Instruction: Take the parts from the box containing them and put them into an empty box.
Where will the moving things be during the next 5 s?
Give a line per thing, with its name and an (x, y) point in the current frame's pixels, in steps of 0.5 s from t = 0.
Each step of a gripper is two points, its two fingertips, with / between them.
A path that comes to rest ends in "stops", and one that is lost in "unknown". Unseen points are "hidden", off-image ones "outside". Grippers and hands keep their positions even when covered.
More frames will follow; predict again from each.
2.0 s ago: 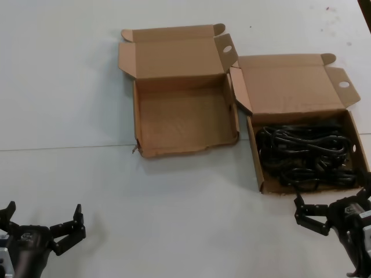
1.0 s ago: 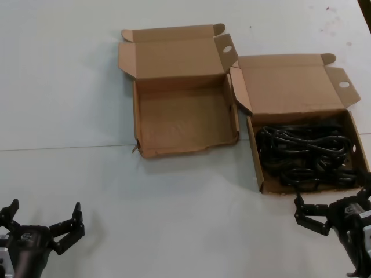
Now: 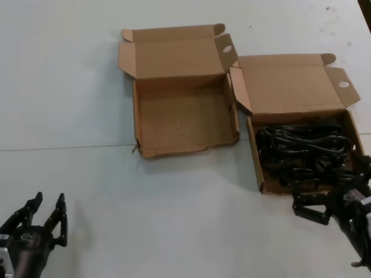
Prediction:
robot's left gripper: (52, 191)/(76, 191) (60, 189)/(69, 189) stops
robot's right gripper: (295, 180)/(355, 154) (293, 187)/(347, 152) (287, 182)/(334, 140) (271, 170)/(313, 126) (261, 166)/(301, 120) (261, 160)/(301, 113) (262, 158)/(301, 109) (262, 159)/(300, 108) (259, 166)/(290, 111) (267, 196)/(265, 137) (269, 194)/(265, 136)

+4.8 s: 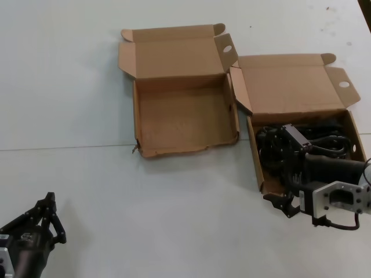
robot's right gripper: (267, 195)/(263, 137) (274, 193)/(271, 135) (277, 189)/(275, 131) (273, 189)/(272, 130) (275, 189)/(276, 131) (274, 188)/(275, 129) (279, 194)/(272, 137) (295, 181)/(284, 125) (312, 182)/(314, 124) (302, 174)/(308, 123) (289, 161)/(294, 128)

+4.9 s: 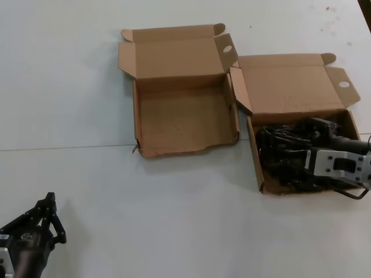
coiled black power cord: (306, 142) (303, 134) (301, 125) (283, 112) (243, 94) (219, 90) (214, 88) (212, 99) (213, 102) stops
robot's right gripper: (290, 163)/(296, 127) (290, 149)/(293, 129) (294, 135)/(295, 128) (283, 107)/(284, 100) (239, 93)/(240, 86) (213, 88)/(215, 82) (206, 85)/(209, 79) (201, 83)/(208, 68) (209, 91)/(227, 54) (221, 126)/(249, 74) (222, 132)/(256, 73)

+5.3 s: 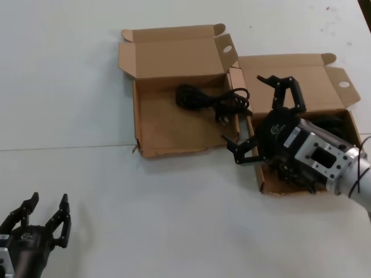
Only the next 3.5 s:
robot's left gripper: (54, 190)/(74, 190) (44, 192)/(82, 192) (32, 197)/(90, 197) (29, 198)/(93, 198) stops
robot's right gripper: (225, 135)/(262, 79) (235, 143)/(279, 94) (250, 153)/(301, 113) (270, 167)/(325, 136) (293, 185)/(353, 163) (300, 191)/(361, 172) stops

